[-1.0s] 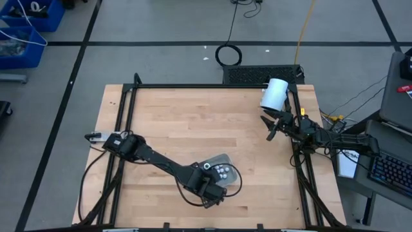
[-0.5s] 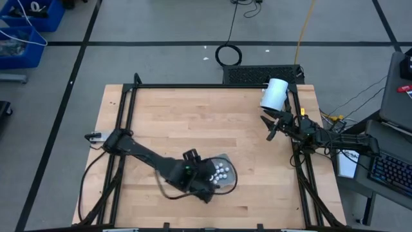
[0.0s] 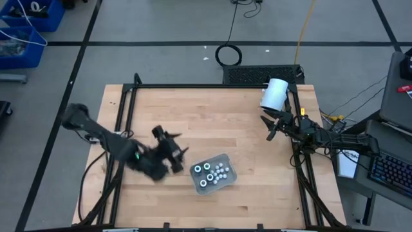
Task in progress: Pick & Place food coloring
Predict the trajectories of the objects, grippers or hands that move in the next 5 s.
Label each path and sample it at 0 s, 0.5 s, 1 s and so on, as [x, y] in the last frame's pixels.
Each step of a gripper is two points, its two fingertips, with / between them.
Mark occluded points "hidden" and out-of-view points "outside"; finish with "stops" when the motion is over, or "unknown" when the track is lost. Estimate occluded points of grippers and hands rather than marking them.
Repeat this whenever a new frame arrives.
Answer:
robot's left gripper: [184, 134]/[191, 146] [173, 129]/[175, 141] [160, 129]/[161, 141] [160, 131]/[161, 143] stops

